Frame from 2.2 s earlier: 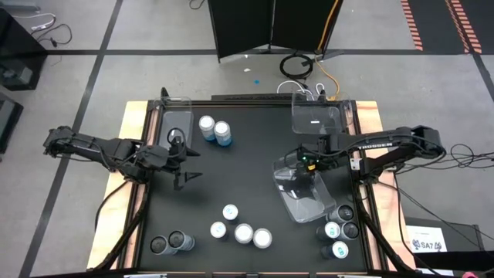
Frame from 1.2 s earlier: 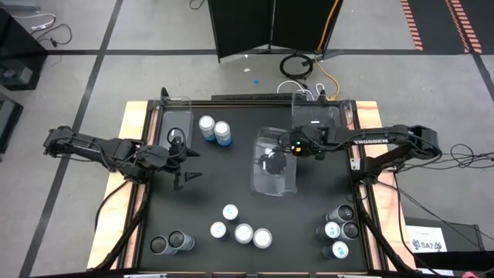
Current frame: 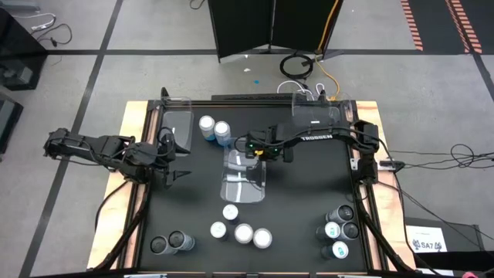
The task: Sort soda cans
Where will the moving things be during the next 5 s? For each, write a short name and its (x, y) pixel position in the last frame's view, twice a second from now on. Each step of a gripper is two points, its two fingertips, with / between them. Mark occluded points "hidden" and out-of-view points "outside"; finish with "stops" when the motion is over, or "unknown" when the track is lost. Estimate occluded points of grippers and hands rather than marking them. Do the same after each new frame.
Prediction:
robot's left gripper: (191, 154)/(191, 173) (191, 154)/(191, 172) (190, 154)/(191, 172) (190, 154)/(192, 172) (190, 154)/(192, 172) (190, 152)/(194, 168) (171, 134)/(183, 140) (155, 131)/(171, 132) (156, 126)/(172, 125) (151, 123)/(168, 122) (147, 126)/(163, 125)
robot's right gripper: (263, 160)/(263, 160) (259, 158)/(264, 158) (256, 153)/(263, 151) (262, 150)/(268, 147) (296, 141)/(303, 138) (298, 157)/(304, 155) (295, 158)/(301, 157) stops

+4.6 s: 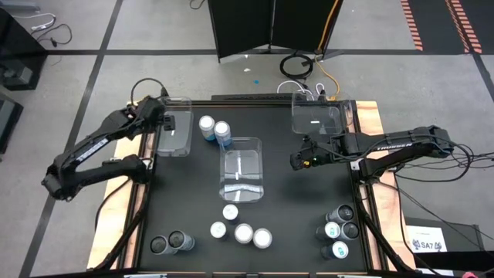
clear plastic bin: (174, 127) (174, 127) (173, 128) (173, 128) (175, 132) (179, 138) (182, 147) (186, 158) (190, 166) (192, 169) (195, 169)
robot's left gripper: (151, 123)/(168, 122) (148, 127)/(162, 126) (150, 134)/(160, 134) (154, 137)/(155, 137) (155, 143)/(156, 143) (159, 151)/(160, 151) (163, 161)/(165, 161) (170, 174)/(172, 174) (172, 182)/(173, 182) (172, 177)/(173, 177) (176, 177)/(177, 178)

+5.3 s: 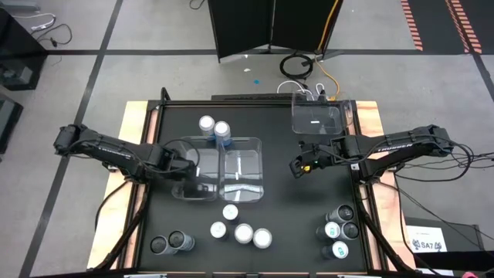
clear plastic bin: (242, 170) (249, 169) (255, 169) (259, 169) (264, 169) stops
clear plastic bin: (196, 168) (205, 168) (211, 168) (215, 169) (219, 170) stops
robot's left gripper: (178, 178)/(179, 178) (187, 180)/(189, 180) (194, 181)/(195, 181) (198, 178)/(199, 178) (201, 180)/(202, 180) (200, 178)/(202, 178) (202, 178)/(204, 178) (203, 178)/(205, 178) (201, 177)/(207, 176) (199, 166)/(204, 166) (198, 156)/(202, 161)
robot's right gripper: (291, 164)/(295, 161) (291, 164)/(295, 161) (291, 164)/(296, 161) (291, 164)/(296, 161) (291, 164)/(296, 161) (291, 164)/(296, 161) (291, 164)/(295, 161) (291, 164)/(295, 161) (291, 167)/(295, 163) (298, 155)/(302, 152) (291, 146)/(297, 146)

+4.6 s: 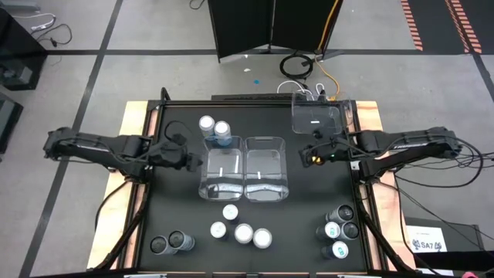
robot's left gripper: (198, 161)/(203, 163) (198, 156)/(201, 161) (191, 150)/(193, 156) (189, 149)/(191, 155) (189, 145)/(192, 151) stops
robot's right gripper: (298, 151)/(303, 149) (289, 145)/(293, 145) (295, 126)/(295, 126) (319, 135)/(319, 135) (317, 111)/(317, 111) (314, 111)/(314, 111) (316, 110)/(316, 110) (317, 110)/(317, 110) (313, 111)/(320, 109) (310, 110)/(323, 109) (318, 110)/(335, 112)

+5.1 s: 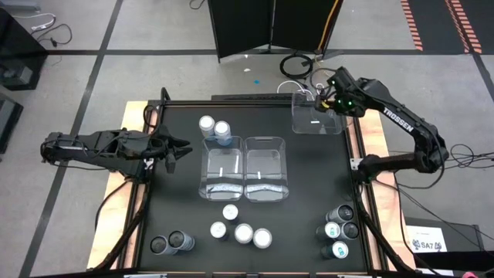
clear plastic bin: (320, 114) (320, 114) (320, 114) (320, 114) (319, 120) (313, 125) (312, 131) (318, 134) (317, 143) (314, 154) (311, 163)
robot's left gripper: (190, 144)/(193, 149) (190, 140)/(193, 146) (190, 139)/(192, 145) (189, 137)/(192, 143) (189, 133)/(192, 139) (189, 133)/(193, 139) (191, 135)/(194, 141) (192, 138)/(194, 144) stops
robot's right gripper: (320, 110)/(337, 113) (313, 125)/(326, 137) (313, 124)/(320, 139) (313, 130)/(318, 141) (315, 136)/(316, 137) (316, 140)/(316, 140) (326, 148)/(326, 148) (336, 149)/(336, 149) (339, 150)/(339, 150) (334, 158)/(334, 158) (329, 171)/(329, 171)

